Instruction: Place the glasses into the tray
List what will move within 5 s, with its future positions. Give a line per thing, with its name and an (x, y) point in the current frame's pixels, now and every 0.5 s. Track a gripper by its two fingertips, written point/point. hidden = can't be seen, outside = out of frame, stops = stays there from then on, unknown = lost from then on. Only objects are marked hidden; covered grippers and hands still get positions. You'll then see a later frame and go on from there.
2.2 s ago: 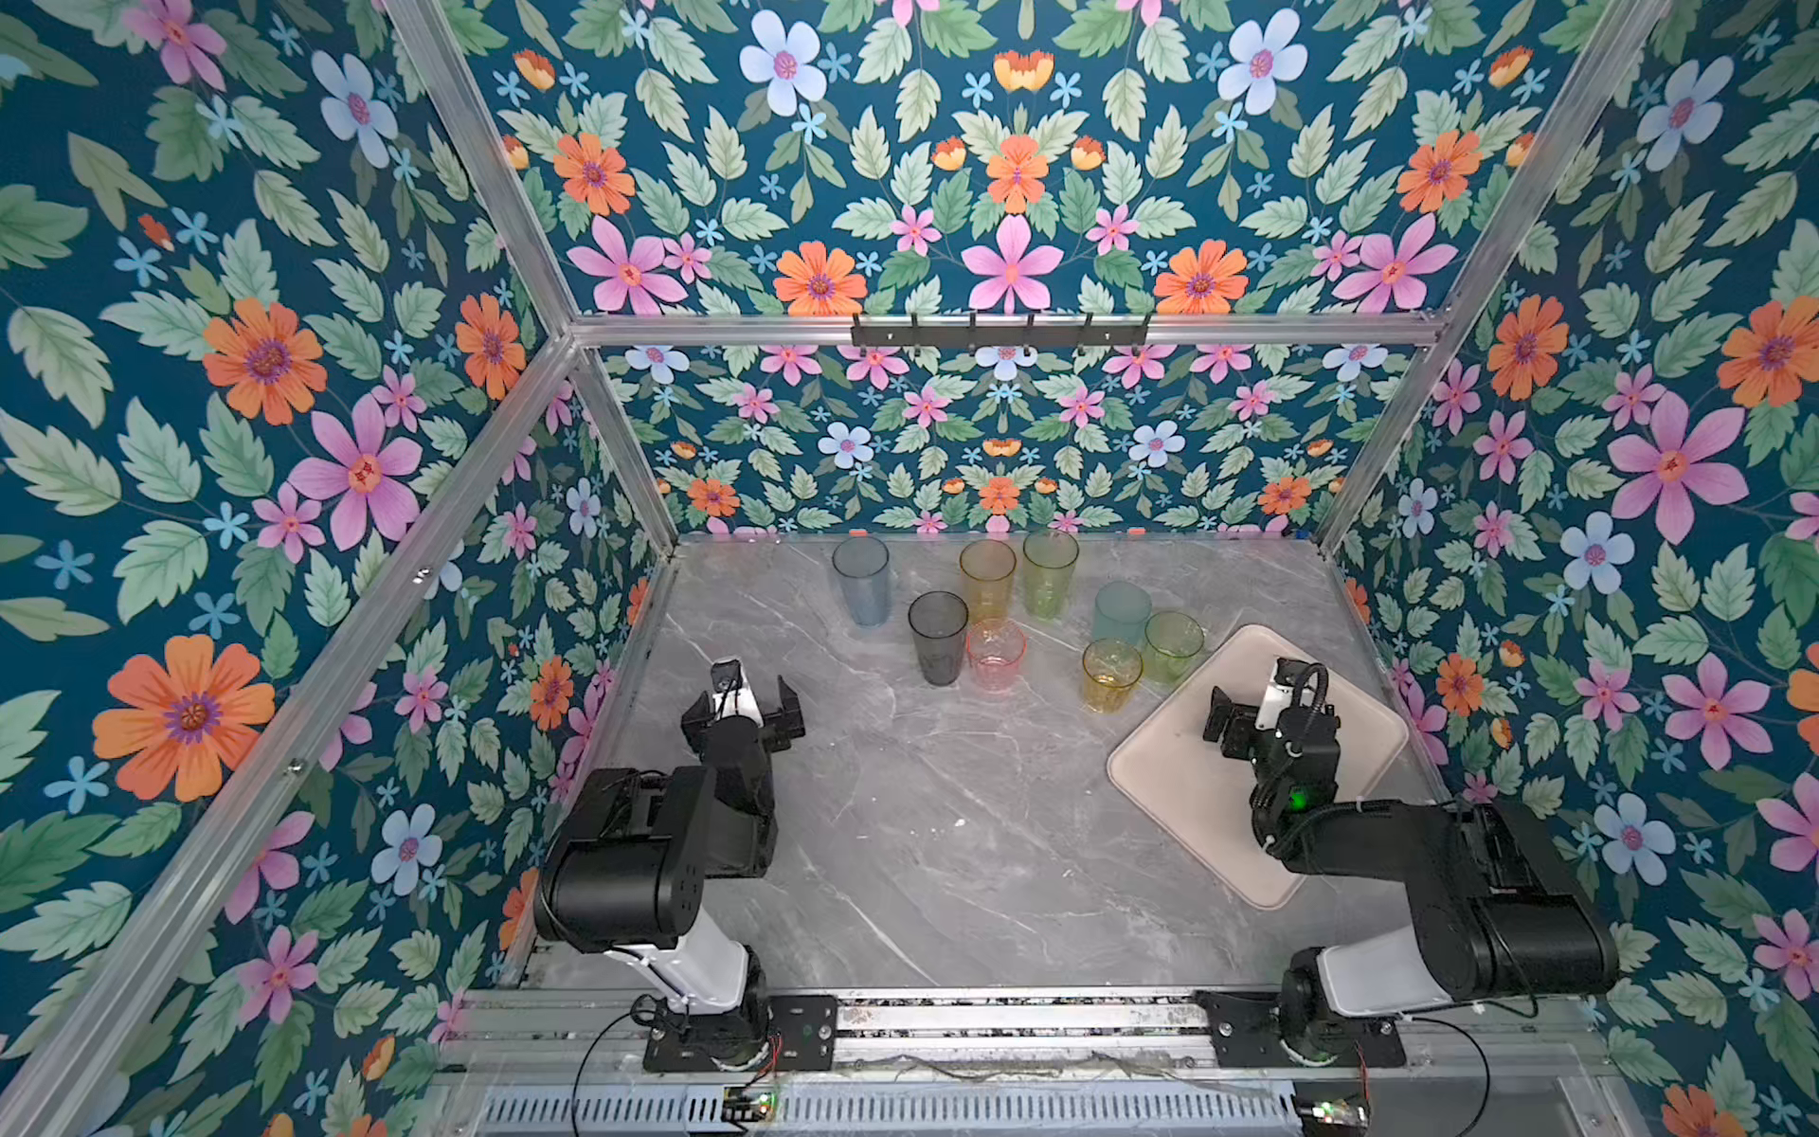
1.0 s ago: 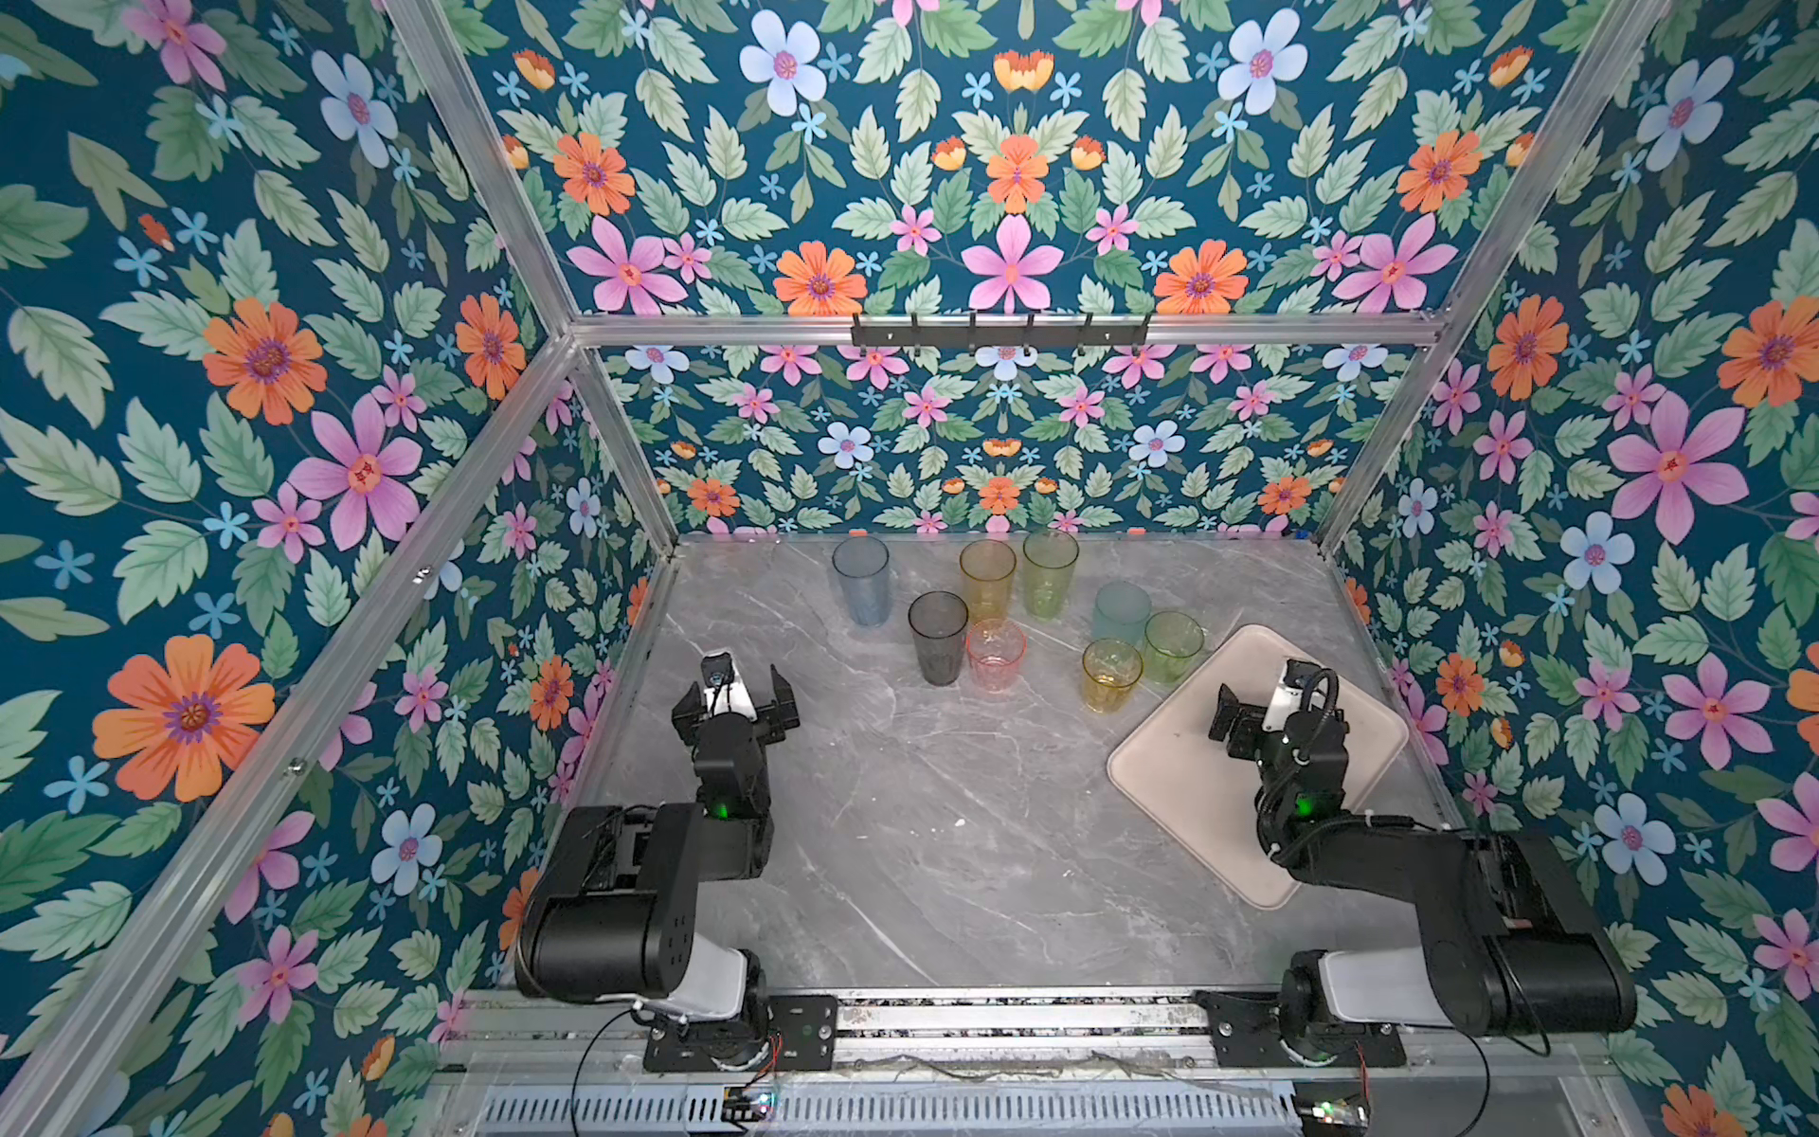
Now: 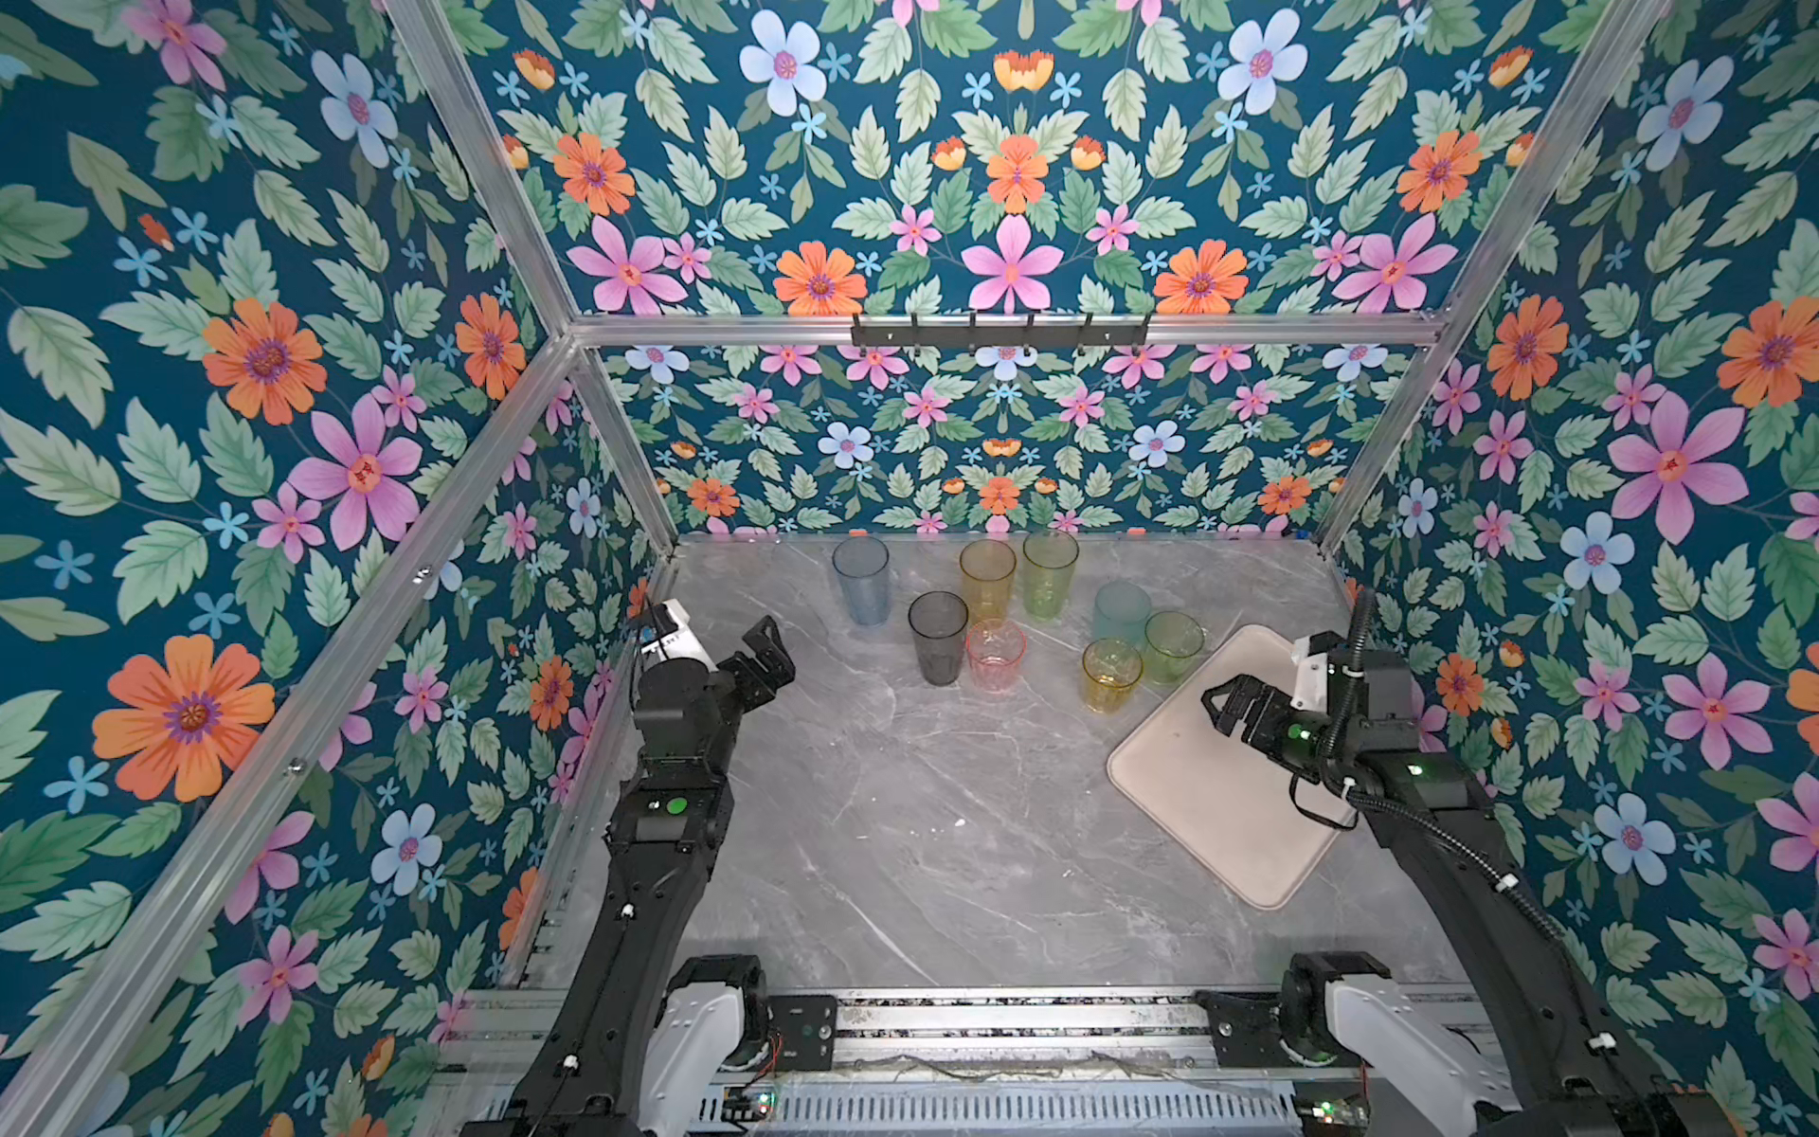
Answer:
beige rectangular tray: (1256, 762) (1256, 762) (1256, 762) (1254, 762) (1244, 764) (1215, 771) (1172, 779) (1138, 788) (1123, 793) stops
left gripper: (725, 642)/(770, 617) (803, 655)/(830, 631) (824, 662)/(849, 640) (827, 662)/(853, 638) (828, 666)/(853, 641) (830, 673)/(853, 649) (828, 679)/(850, 653) (824, 687)/(844, 661) (857, 708)/(868, 680) (932, 744)/(937, 713) (986, 775)/(989, 745)
right gripper: (1205, 694)/(1245, 716) (1162, 785)/(1195, 800) (1156, 824)/(1185, 837) (1147, 837)/(1170, 848) (1119, 844)/(1136, 854) (1062, 840)/(1076, 851) (991, 831)/(1004, 842) (937, 832)/(950, 843) (923, 812)/(940, 832) (968, 751)/(988, 786) (1034, 707)/(1053, 749)

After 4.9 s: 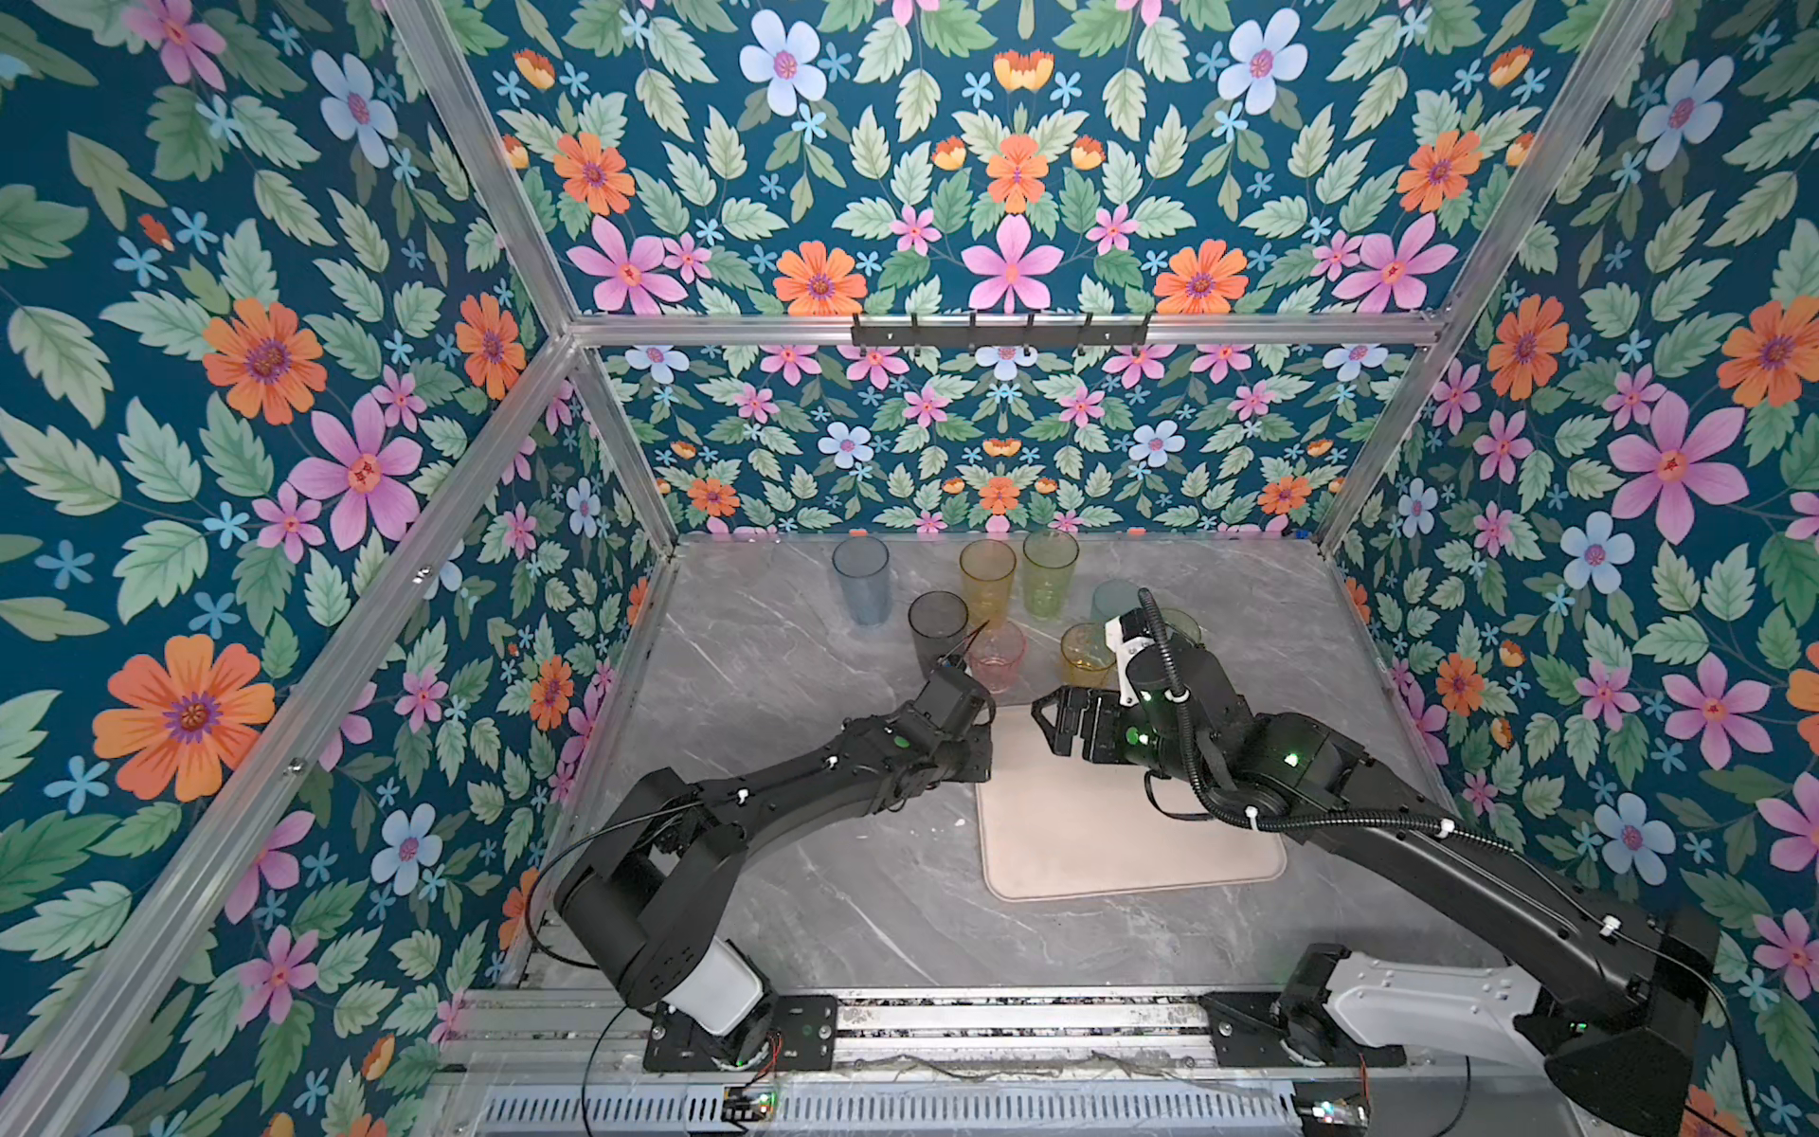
beige rectangular tray: (1123, 793) (1123, 793) (1122, 793) (1103, 794) (1062, 796) (1031, 800) stops
left gripper: (983, 770)/(986, 739) (998, 796)/(1000, 767) (988, 800)/(991, 787) (966, 802)/(969, 790) (928, 801)/(930, 789) (900, 799)/(903, 788) (896, 802)/(899, 791) (898, 807)/(901, 795) (883, 757)/(891, 742) (865, 695)/(878, 676) (839, 628)/(860, 609)

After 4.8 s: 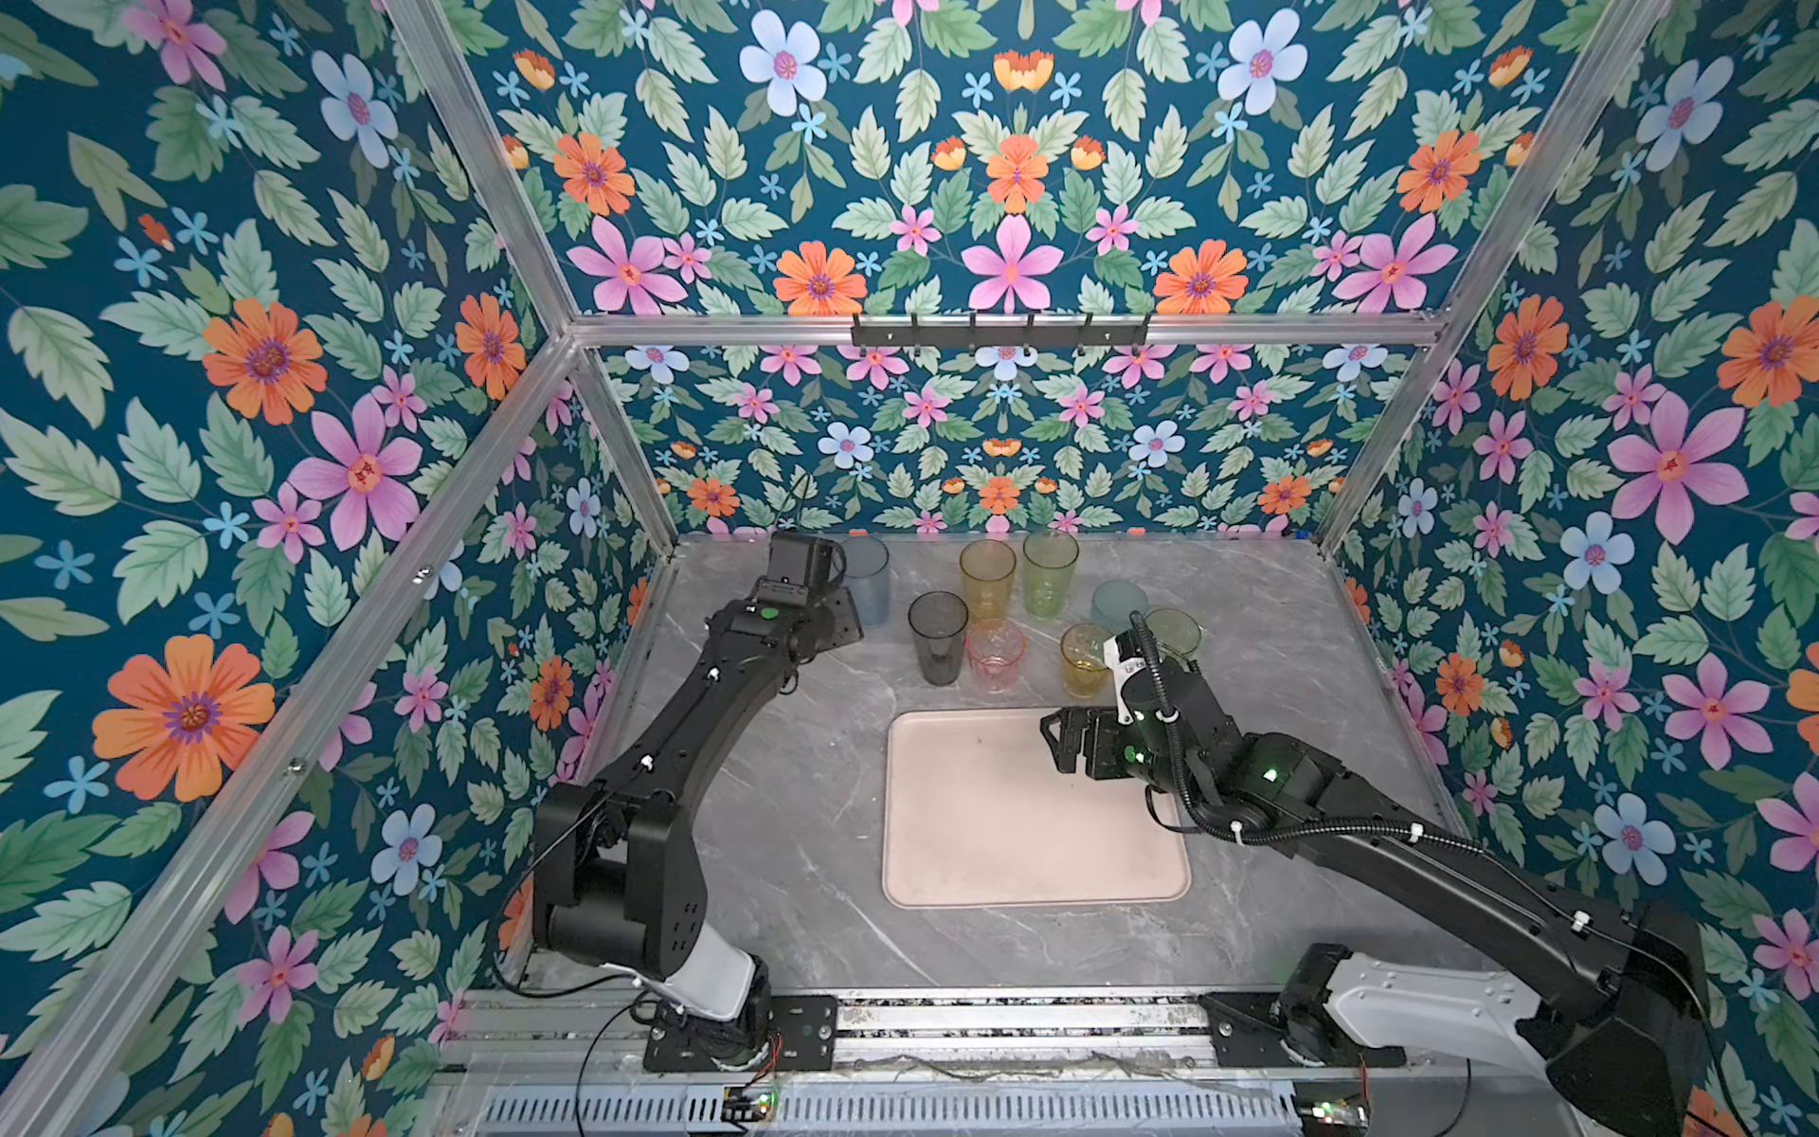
tall blue glass: (861, 580) (861, 580) (861, 580) (861, 580) (863, 577) (863, 574) (858, 572) (851, 585) (873, 641) (896, 691) (921, 720)
left gripper: (841, 645)/(861, 625) (836, 603)/(858, 584) (833, 575)/(856, 559) (835, 570)/(858, 557) (840, 567)/(858, 557) (844, 566)/(858, 557) (841, 567)/(852, 558) (831, 582)/(842, 574) (851, 638)/(862, 629) (873, 688)/(884, 680) (899, 714)/(910, 705)
right gripper: (1040, 722)/(1060, 767) (1078, 688)/(1096, 732) (1099, 674)/(1118, 717) (1097, 690)/(1119, 733) (1093, 694)/(1117, 738) (1087, 694)/(1114, 738) stops

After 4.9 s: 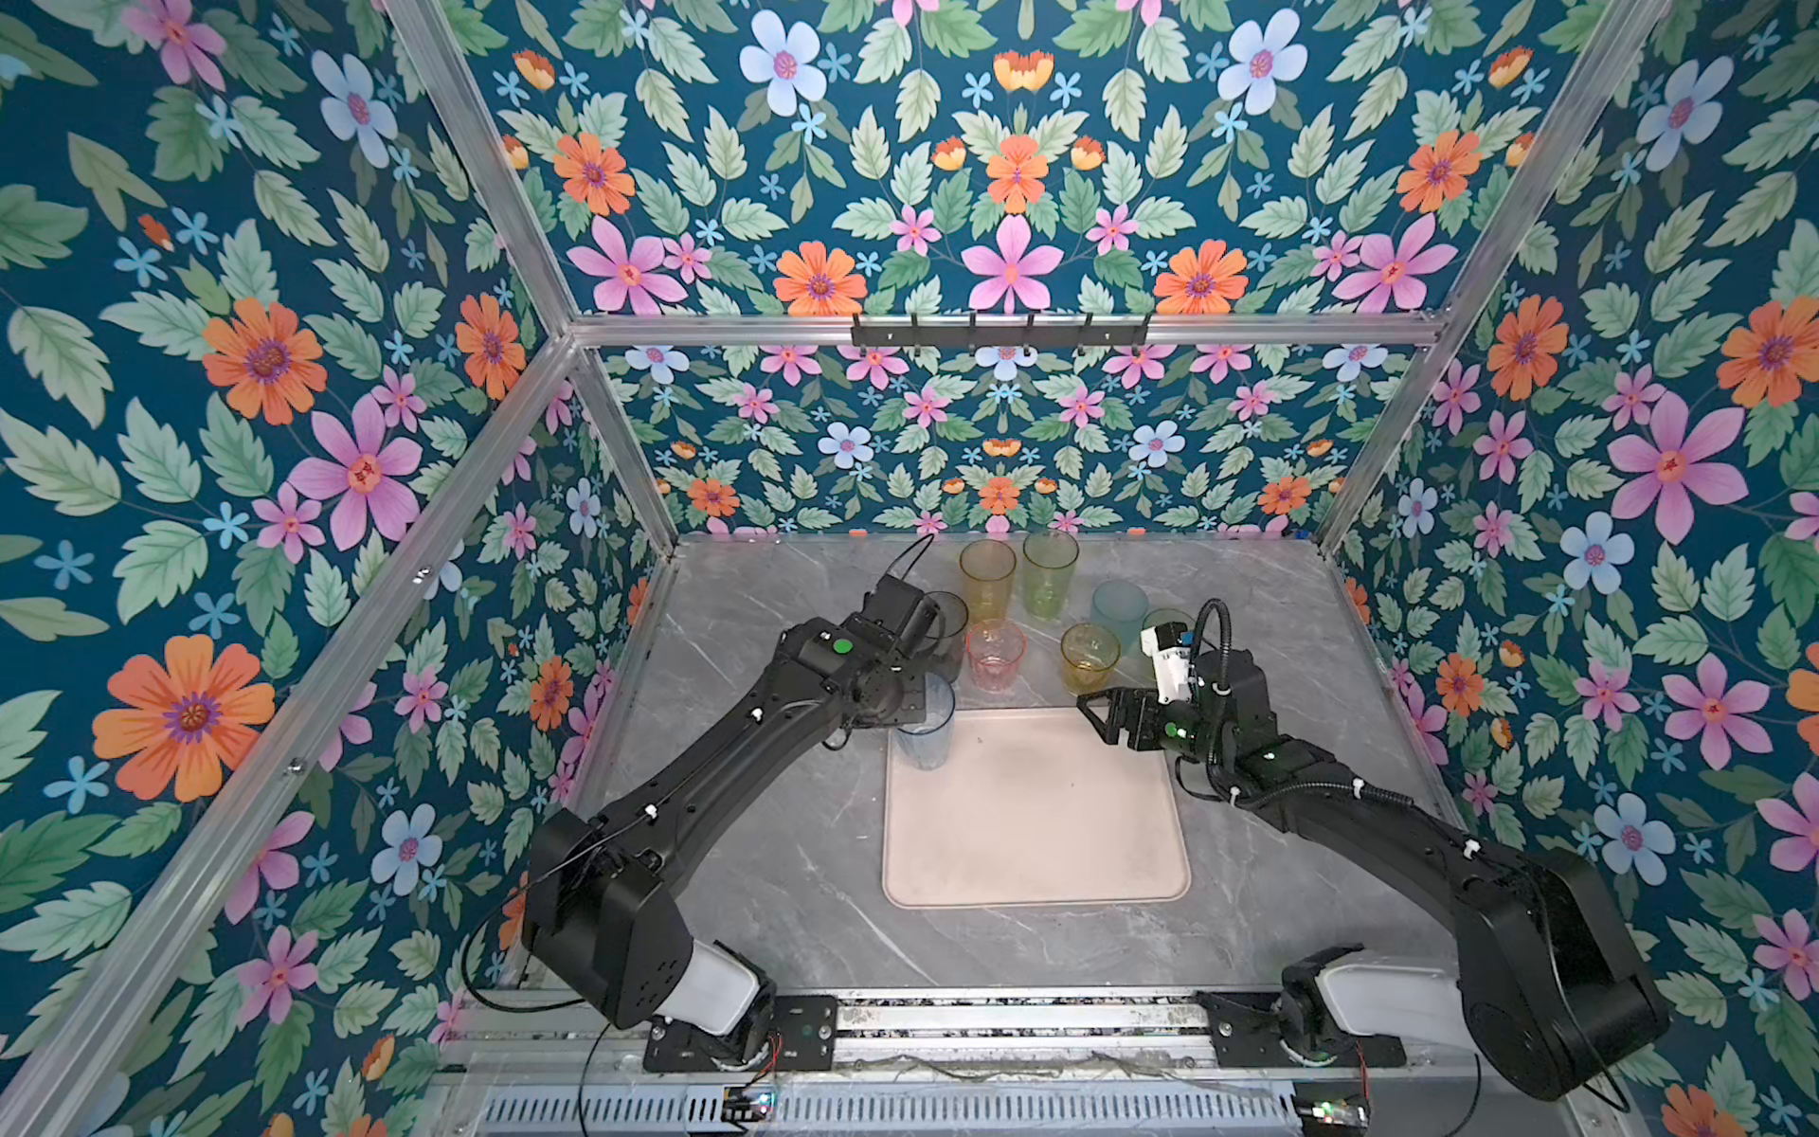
left gripper: (898, 713)/(909, 705) (900, 716)/(916, 706) (903, 718)/(923, 707) (902, 707)/(924, 696) (897, 682)/(918, 670) (892, 656)/(913, 645) (891, 629)/(912, 618) (895, 609)/(918, 598) (906, 614)/(928, 604) (913, 623)/(935, 611) (919, 623)/(935, 613)

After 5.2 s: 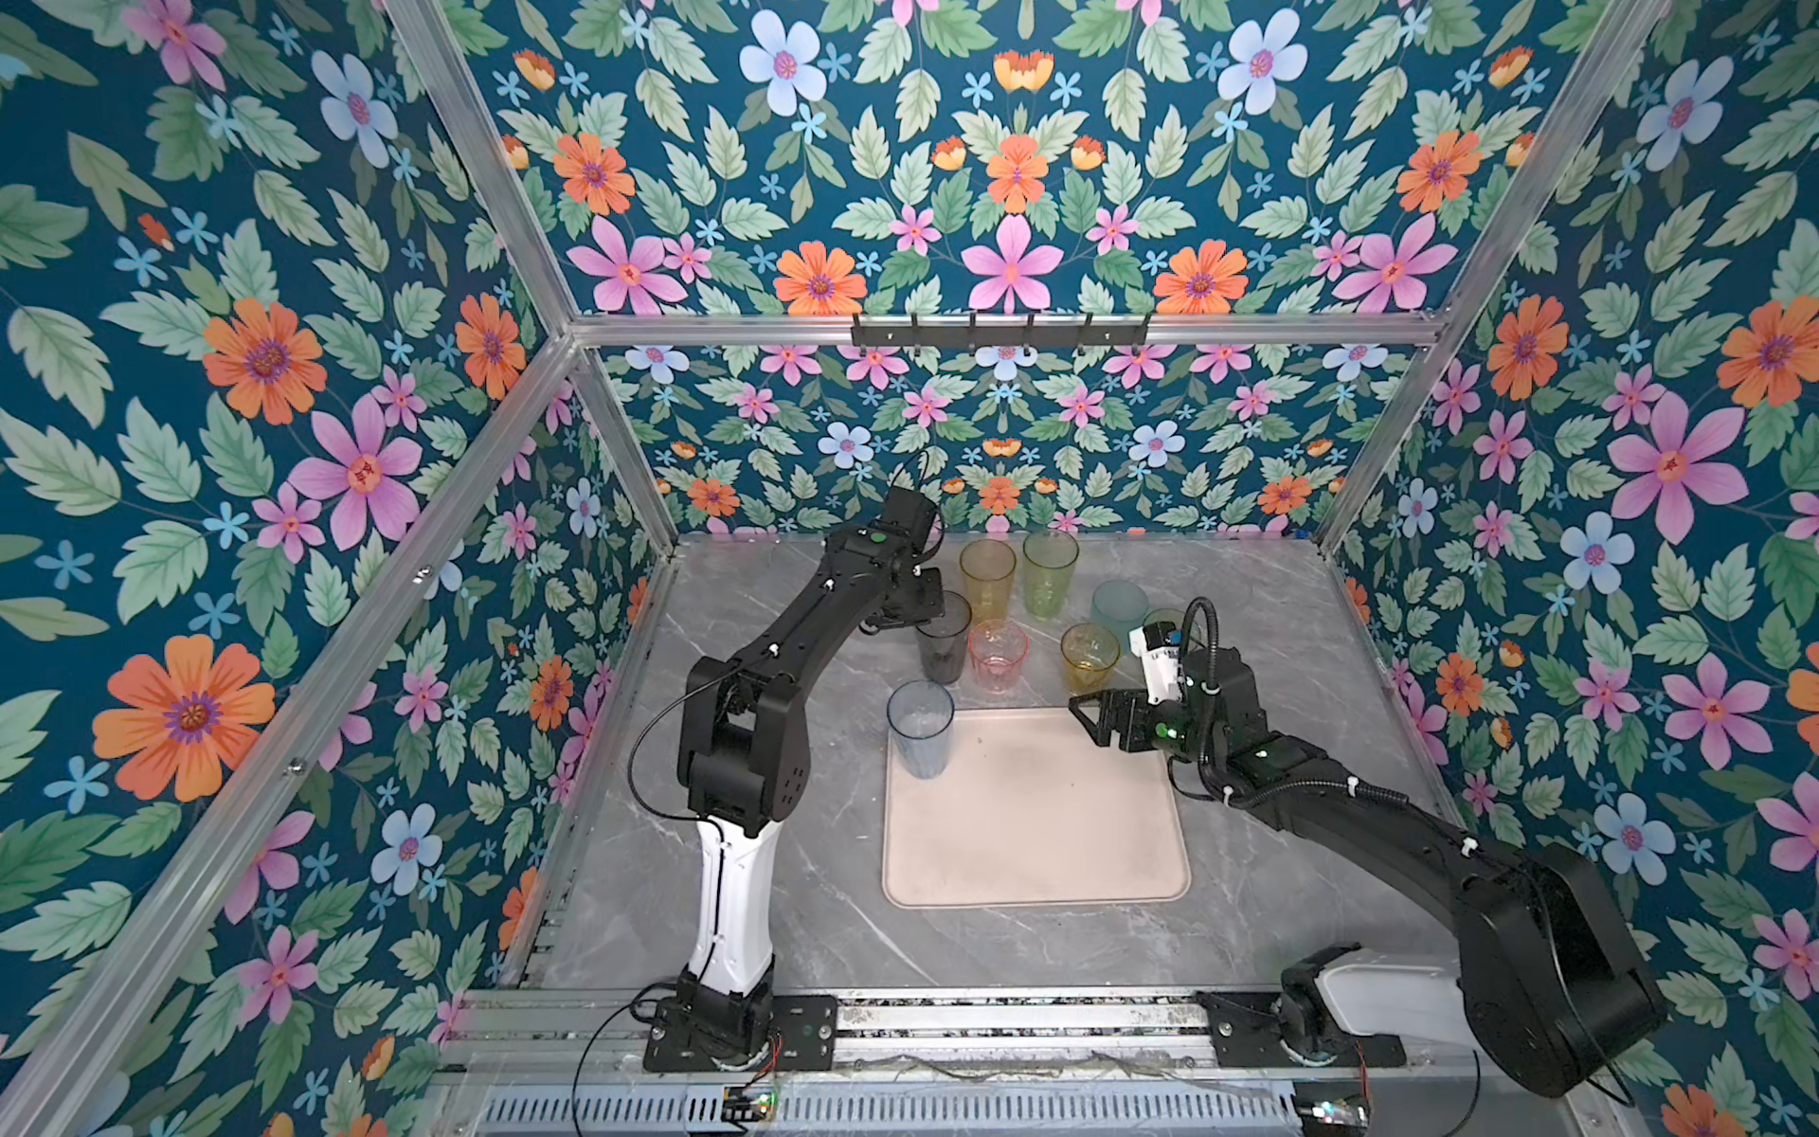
tall dark grey glass: (941, 637) (946, 634) (935, 628) (903, 636) (871, 645) (848, 672) (847, 707) (868, 735) (888, 762) (907, 782) (916, 789)
left gripper: (921, 623)/(935, 614) (924, 623)/(935, 614) (915, 617)/(927, 608) (884, 627)/(896, 619) (854, 638)/(865, 630) (831, 668)/(843, 659) (829, 705)/(840, 696) (848, 732)/(859, 724) (867, 760)/(878, 751) (884, 778)/(895, 770) (894, 783)/(906, 774)

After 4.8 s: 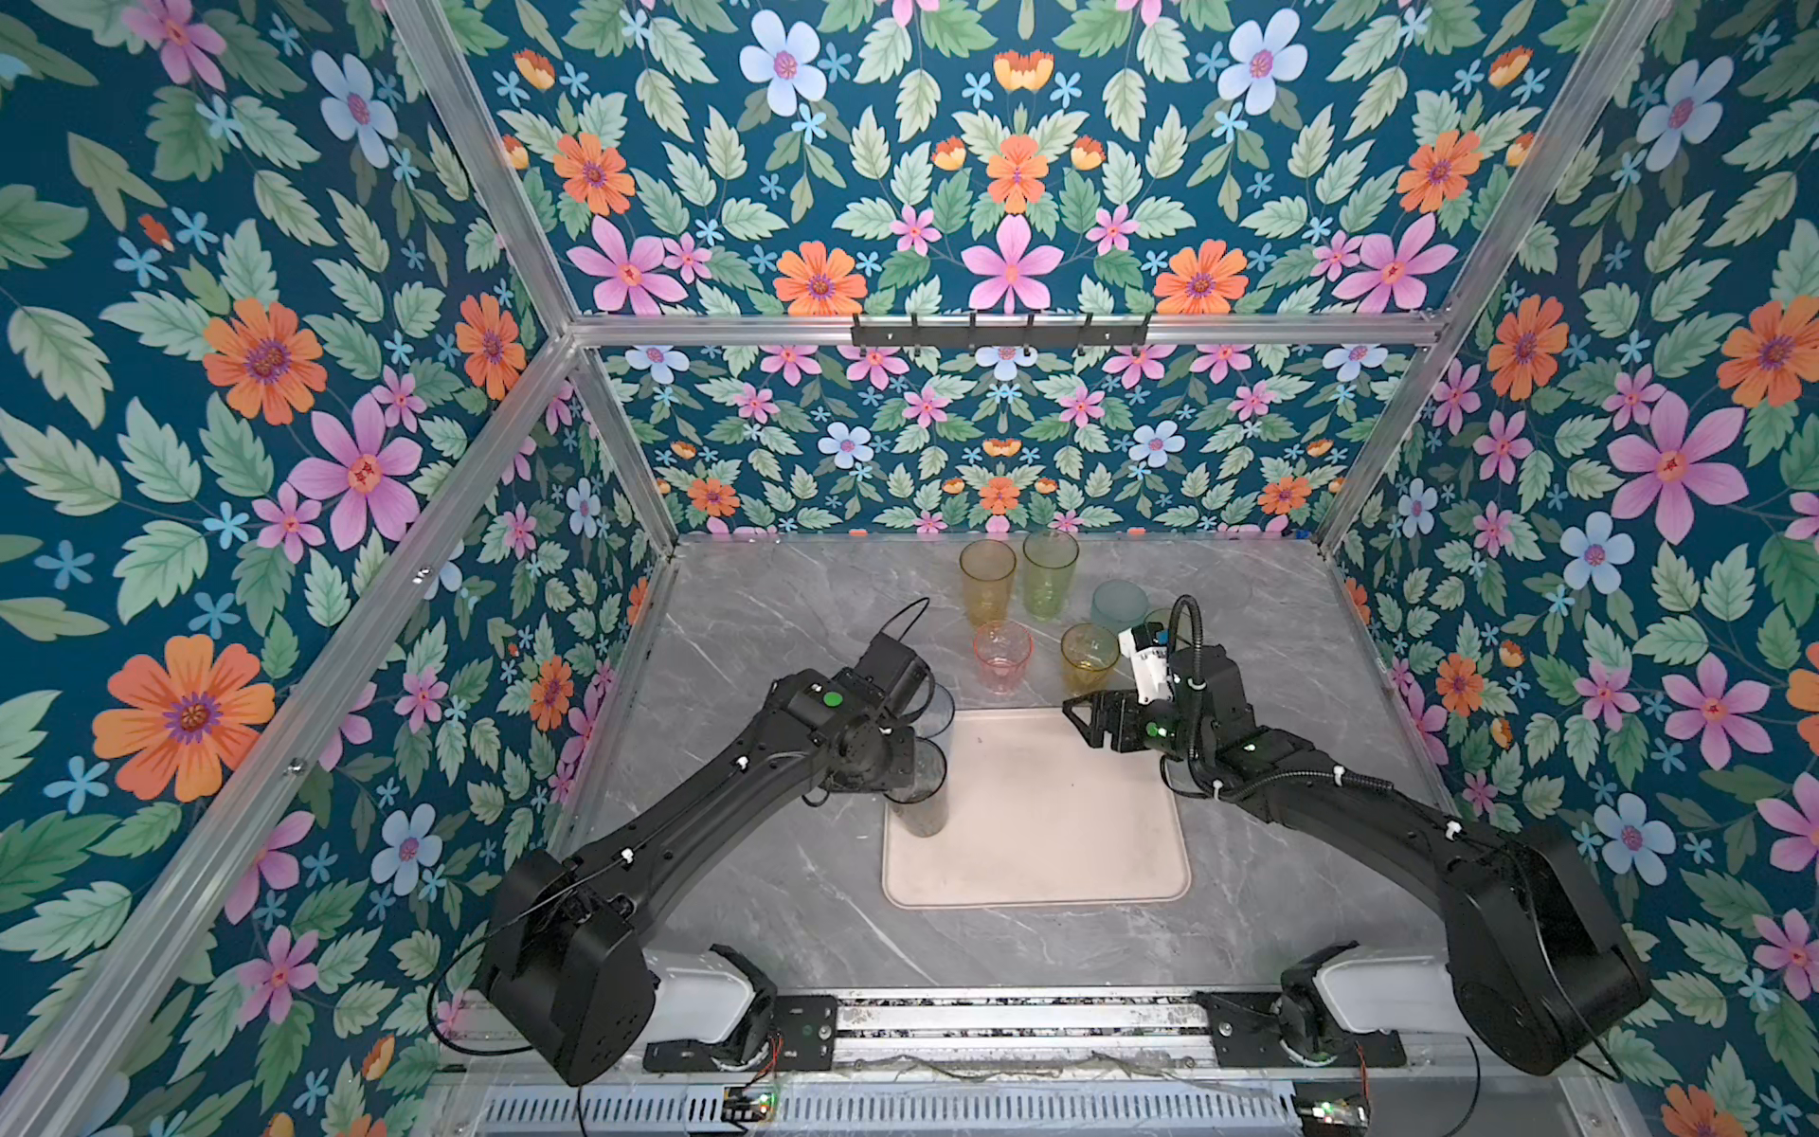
left gripper: (892, 782)/(904, 773) (895, 785)/(909, 776) (895, 787)/(918, 776) (895, 781)/(920, 770) (895, 762)/(921, 750) (904, 691)/(930, 679) (907, 624)/(930, 613) (921, 588)/(946, 577) (930, 577)/(955, 568) (942, 571)/(966, 562) (954, 569)/(976, 558)

